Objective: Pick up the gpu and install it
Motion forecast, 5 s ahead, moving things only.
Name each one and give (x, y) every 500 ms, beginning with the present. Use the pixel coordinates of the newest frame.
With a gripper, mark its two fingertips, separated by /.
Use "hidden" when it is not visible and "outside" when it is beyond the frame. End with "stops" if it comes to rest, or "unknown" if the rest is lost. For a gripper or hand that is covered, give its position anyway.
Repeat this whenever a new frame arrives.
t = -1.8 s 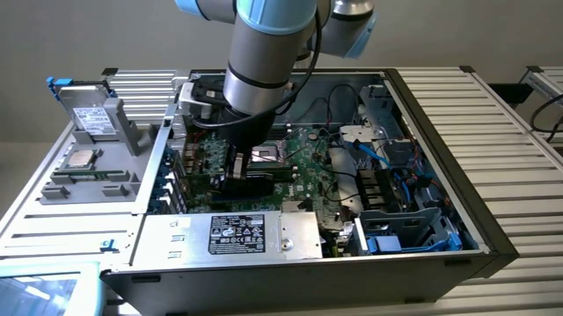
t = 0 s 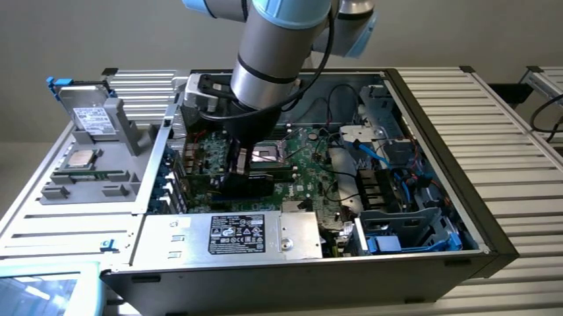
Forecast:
gripper: (230, 173)/(229, 185) (229, 170)/(228, 182) (230, 165)/(229, 177) (232, 163)/(230, 178) (234, 160)/(232, 179) (234, 160)/(233, 172) (241, 166)/(240, 168) (249, 167)/(249, 168) stops

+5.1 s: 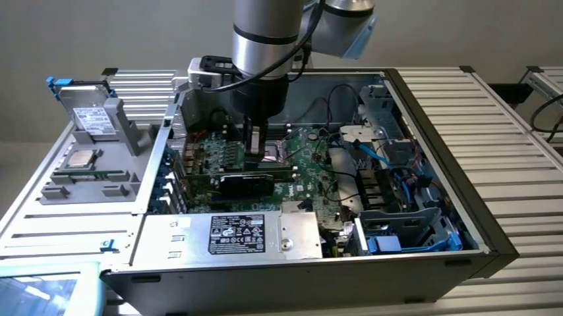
gripper: (250, 167)/(250, 168) (248, 165)/(248, 166) (249, 164)/(249, 164) (242, 164)/(242, 165) (231, 166)/(231, 167) (231, 166)/(230, 167) (224, 165)/(224, 166) (216, 166)/(216, 167) stops

